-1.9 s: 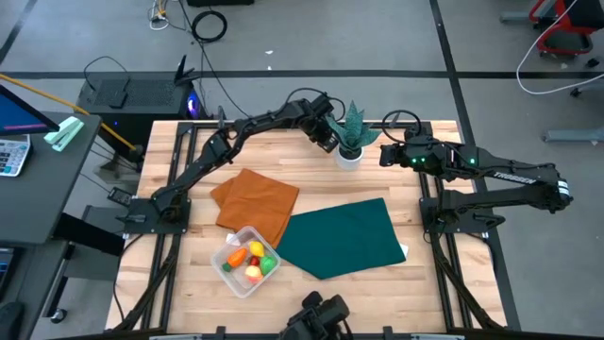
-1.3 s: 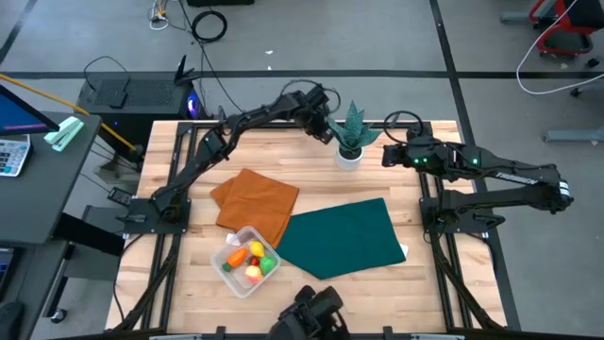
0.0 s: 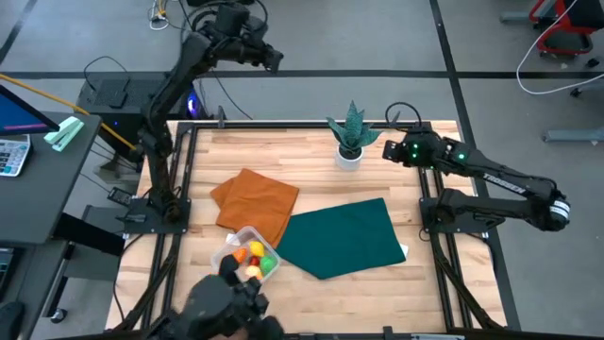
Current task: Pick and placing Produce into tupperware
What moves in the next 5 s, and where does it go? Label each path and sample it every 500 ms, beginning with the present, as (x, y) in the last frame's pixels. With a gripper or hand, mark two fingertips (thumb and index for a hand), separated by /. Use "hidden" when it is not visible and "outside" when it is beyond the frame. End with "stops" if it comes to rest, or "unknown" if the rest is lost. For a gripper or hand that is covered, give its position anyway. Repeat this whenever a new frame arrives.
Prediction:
yellow toy lemon: hidden hidden hidden hidden (366, 148) (365, 149) (365, 148) (370, 148) (377, 149) (383, 151) (392, 153)
hand on the right: outside outside outside outside (413, 316)/(430, 309) (419, 329)/(434, 321) (420, 334)/(436, 327) outside outside outside outside
robot's left gripper: (283, 57)/(283, 57) (255, 45)/(255, 45) (237, 44)/(238, 45) (229, 47)/(230, 47) stops
robot's right gripper: (388, 153)/(392, 154) (391, 130)/(395, 132) (392, 97)/(394, 100) (375, 84)/(379, 86) (376, 106)/(380, 107) (379, 117)/(383, 117) (377, 129)/(381, 129) (383, 142)/(387, 142) (378, 142)/(387, 143) (377, 143)/(392, 144) (381, 146)/(396, 149)

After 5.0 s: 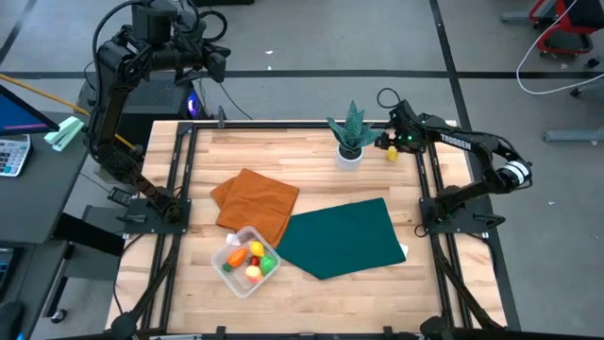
yellow toy lemon: (392, 153) (391, 153) (391, 155) (392, 154) (393, 153) (397, 149) (402, 144) hidden hidden (333, 142) (321, 178)
robot's right gripper: (381, 146)/(396, 149) (384, 153)/(398, 154) (385, 153)/(398, 154) (386, 155)/(398, 156) (388, 155)/(396, 155) (392, 153)/(400, 154) (396, 142)/(405, 143) (397, 123)/(406, 124) (377, 123)/(386, 123) (342, 137)/(349, 136) (320, 182)/(325, 175)

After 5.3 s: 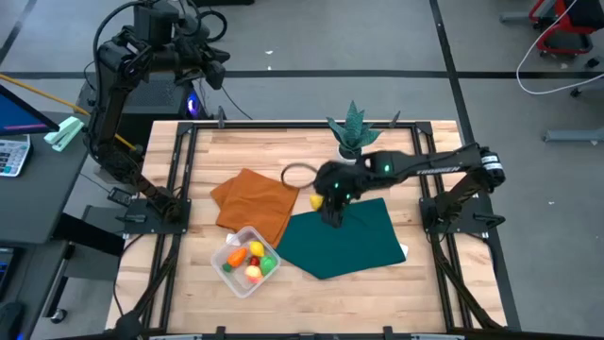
yellow toy lemon: (318, 202) (327, 233) (293, 238) (258, 243) (237, 254) (233, 260) (235, 261) (239, 262) (235, 270) stops
robot's left gripper: (228, 55)/(228, 56) (235, 56)/(236, 57) (243, 62)/(245, 63) (247, 64)/(249, 66) (248, 65)/(248, 66) (248, 66)/(249, 67) (248, 66)/(249, 67) (248, 66)/(249, 67) (248, 67)/(249, 68) (248, 70)/(249, 71) (271, 78)/(272, 79)
robot's right gripper: (318, 208)/(321, 199) (332, 238)/(332, 229) (297, 240)/(296, 231) (259, 250)/(258, 240) (237, 261)/(235, 251) (230, 266)/(228, 257) (238, 268)/(237, 259) (240, 269)/(238, 256) (240, 269)/(237, 256) (255, 254)/(251, 243) (305, 224)/(304, 216)

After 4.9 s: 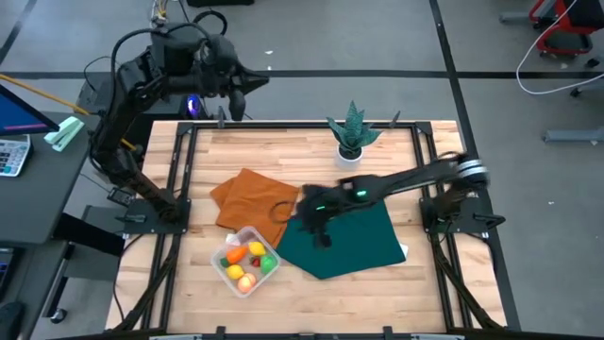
robot's left gripper: (265, 78)/(265, 79) (309, 110)/(309, 111) (330, 149)/(330, 149) (278, 152)/(278, 152) (247, 156)/(247, 156) (234, 165)/(234, 166) (228, 165)/(228, 165) (223, 165)/(223, 165) (224, 173)/(224, 173) (233, 188)/(233, 189) (237, 196)/(236, 197)
robot's right gripper: (295, 233)/(293, 225) (341, 194)/(343, 187) (351, 185)/(354, 180) stops

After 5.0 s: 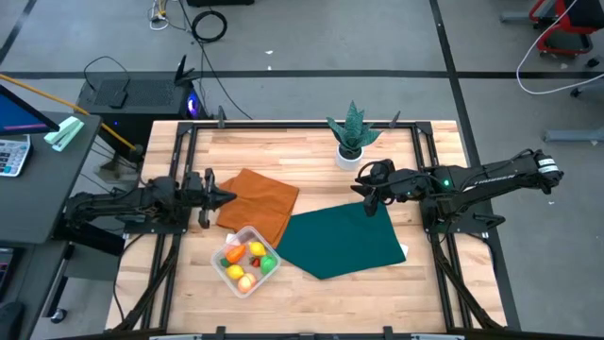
robot's right gripper: (351, 186)/(354, 182) (352, 186)/(355, 181) (376, 177)/(378, 173) (405, 168)/(406, 164) (392, 185)/(392, 182) (384, 187)/(384, 185) (381, 193)/(380, 191) (379, 197)/(379, 195) (376, 203)/(376, 203) stops

